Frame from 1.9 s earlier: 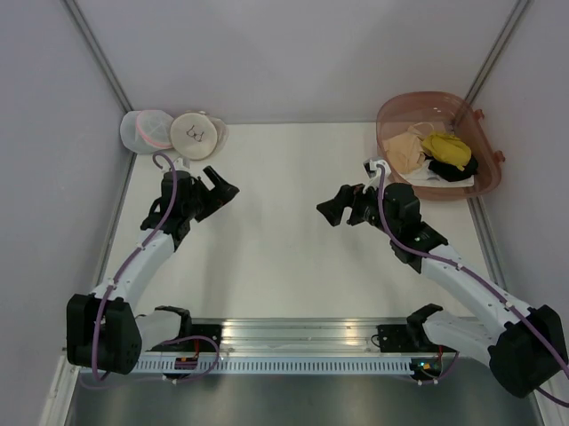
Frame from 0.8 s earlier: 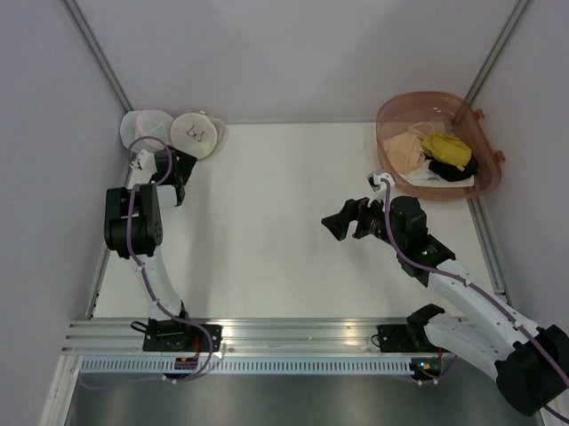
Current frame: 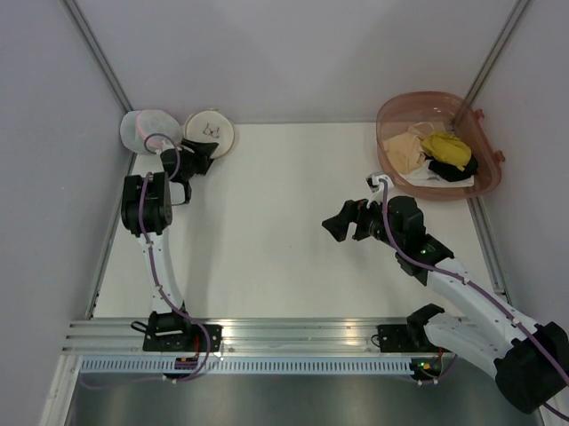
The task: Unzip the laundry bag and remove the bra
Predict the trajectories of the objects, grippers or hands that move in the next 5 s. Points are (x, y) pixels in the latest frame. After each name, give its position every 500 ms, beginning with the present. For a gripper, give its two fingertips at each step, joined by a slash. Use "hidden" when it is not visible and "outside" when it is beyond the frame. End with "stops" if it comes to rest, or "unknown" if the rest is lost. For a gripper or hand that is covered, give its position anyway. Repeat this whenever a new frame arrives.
round cream mesh laundry bag: (209, 135) (209, 135) (209, 135) (212, 131) (239, 138) (281, 167) (297, 201) (308, 221) (313, 216) (322, 217) (327, 225)
robot's left gripper: (215, 156)/(218, 144) (227, 147)/(228, 142) (200, 163)/(207, 147) (202, 142)/(211, 132) (223, 135)/(223, 135) (275, 162)/(275, 162) (293, 194)/(293, 194) (301, 205)/(301, 205) (301, 191)/(298, 177) (310, 178)/(313, 171) (273, 208)/(297, 206)
robot's right gripper: (324, 222)/(346, 215) (324, 216)/(346, 210) (324, 217)/(346, 211) (326, 219)/(349, 213) (337, 210)/(363, 207) (348, 187)/(376, 189) (334, 194)/(359, 191) (325, 202)/(326, 202) (332, 201)/(332, 201) (345, 207)/(345, 207) (348, 212)/(348, 212)

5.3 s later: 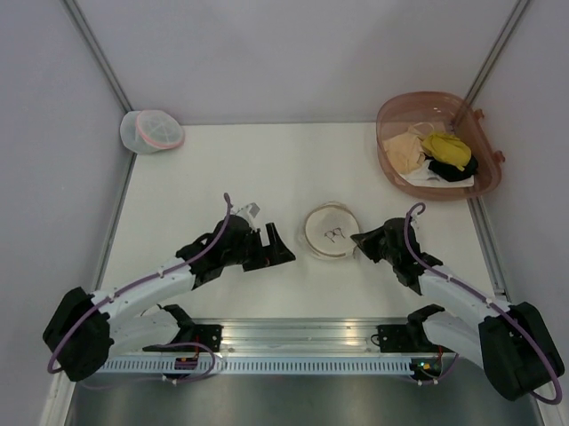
round cream mesh laundry bag: (329, 231) (311, 235) (297, 234) (287, 233) (279, 229) (274, 226) (279, 228) (281, 229) (286, 226) (291, 224) (292, 225)
robot's left gripper: (271, 260)/(293, 255) (285, 245)/(302, 233) (285, 251)/(300, 237) (279, 242)/(292, 232) (276, 224)/(276, 224) (275, 221)/(275, 221) (280, 225)/(280, 225) (279, 224)/(279, 224) (289, 218)/(289, 218) (293, 229)/(293, 229) (289, 236)/(289, 236)
robot's right gripper: (353, 237)/(353, 237) (328, 239)/(328, 239) (317, 232)/(317, 232) (306, 230)/(306, 230) (301, 227)/(313, 233) (308, 251)/(318, 247) (294, 254)/(304, 249) (300, 249)/(300, 249) (324, 228)/(324, 228) (330, 230)/(330, 230) (331, 244)/(337, 241)

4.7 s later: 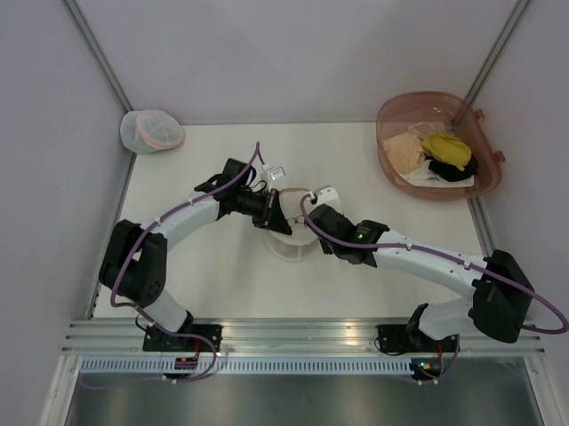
round cream mesh laundry bag: (293, 224) (292, 225) (291, 227) (291, 229) (290, 229) (290, 229) (291, 228) (300, 223) (308, 221) (300, 232) (293, 240)
robot's left gripper: (291, 233)/(291, 233) (288, 237)/(288, 237) (288, 237)/(288, 237) (288, 237)/(288, 237) (288, 236)/(288, 236) (288, 236)/(288, 236) (288, 234)/(288, 234) (297, 229)/(297, 229) (283, 202)/(304, 202) (259, 252)/(278, 242) (267, 254)/(283, 239)
robot's right gripper: (329, 237)/(331, 236) (322, 253)/(331, 249) (313, 253)/(321, 248) (315, 245)/(322, 241) (309, 247)/(318, 241) (307, 251)/(317, 245) (312, 242)/(312, 242) (337, 230)/(337, 230) (338, 235)/(338, 235) (292, 261)/(292, 261) (277, 258)/(277, 258)

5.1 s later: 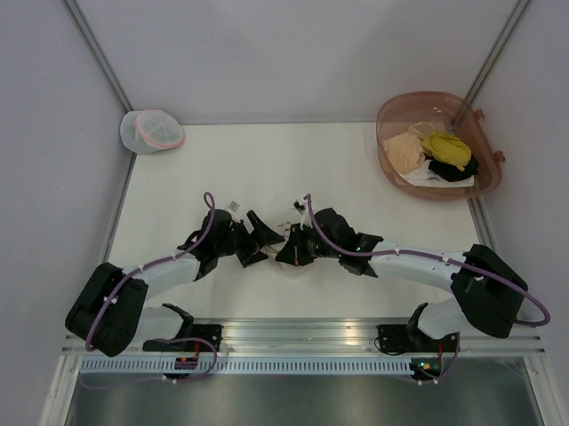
round cream mesh laundry bag: (292, 241) (289, 234) (291, 231) (318, 226) (311, 229) (312, 250) (313, 250) (310, 246) (298, 233) (301, 219) (307, 211)
robot's left gripper: (268, 255)/(283, 239) (279, 217)/(279, 217) (280, 216)/(281, 216) (287, 240)/(300, 239) (266, 235)/(287, 231) (275, 253)/(293, 243) (289, 244)/(298, 238) (289, 236)/(289, 236) (280, 227)/(280, 227) (283, 226)/(283, 226) (275, 229)/(290, 222)
robot's right gripper: (277, 258)/(277, 258) (284, 257)/(284, 257) (323, 249)/(323, 249) (357, 215)/(357, 215) (341, 250)/(341, 250) (289, 264)/(289, 264) (289, 265)/(289, 265) (296, 270)/(296, 270) (330, 259)/(330, 259) (342, 219)/(342, 219) (347, 200)/(347, 200)

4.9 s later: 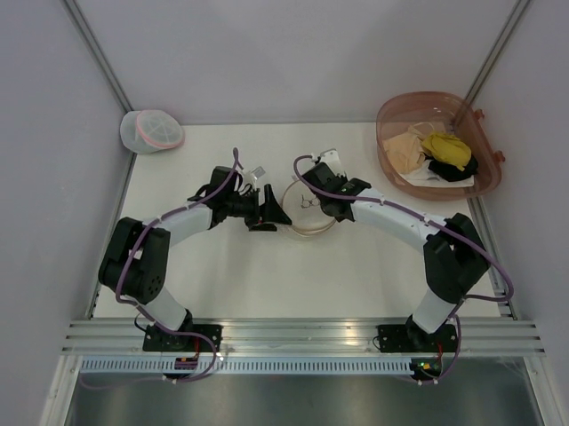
round cream mesh laundry bag: (309, 209) (300, 221) (295, 235) (295, 235) (293, 229) (301, 227) (304, 228) (304, 228) (303, 229) (312, 227) (327, 225)
robot's left gripper: (277, 228)/(290, 222) (262, 238)/(279, 230) (270, 249)/(287, 237) (284, 233)/(284, 233) (280, 229)/(280, 229) (264, 230)/(282, 218) (236, 222)/(255, 209) (234, 230)/(254, 217) (234, 233)/(255, 219) stops
robot's right gripper: (345, 200)/(345, 200) (329, 235)/(329, 235) (286, 258)/(286, 258) (289, 261)/(289, 261) (320, 253)/(320, 253) (340, 232)/(342, 231) (313, 226)/(334, 216) (289, 225)/(309, 216) (271, 228)/(290, 218) (295, 219)/(295, 219) (363, 195)/(386, 195)

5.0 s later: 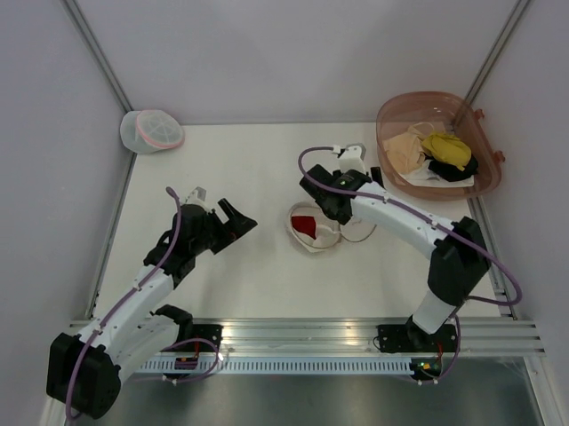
round cream mesh laundry bag: (327, 225) (332, 228) (333, 228) (326, 229) (320, 230) (318, 232) (311, 229) (311, 233) (315, 239) (312, 241) (308, 243)
red bra: (306, 227) (306, 227) (306, 227) (299, 231) (292, 235) (288, 238) (293, 228) (292, 227) (296, 218) (352, 153) (424, 105)
robot's left gripper: (235, 236)/(255, 222) (261, 211)/(282, 204) (284, 213)/(304, 217) (278, 227)/(278, 227) (276, 233)/(276, 233) (273, 235)/(273, 235) (273, 235)/(273, 235) (272, 235)/(272, 235) (272, 234)/(272, 234) (267, 234)/(267, 234) (262, 238)/(262, 238)
robot's right gripper: (363, 195)/(386, 195) (337, 201)/(364, 199) (335, 219)/(355, 217) (307, 219)/(316, 218) (286, 238)/(295, 236) (292, 239)/(292, 239) (300, 216)/(300, 216) (296, 217)/(296, 217) (298, 209)/(298, 209) (355, 138)/(355, 138) (447, 65)/(447, 65)

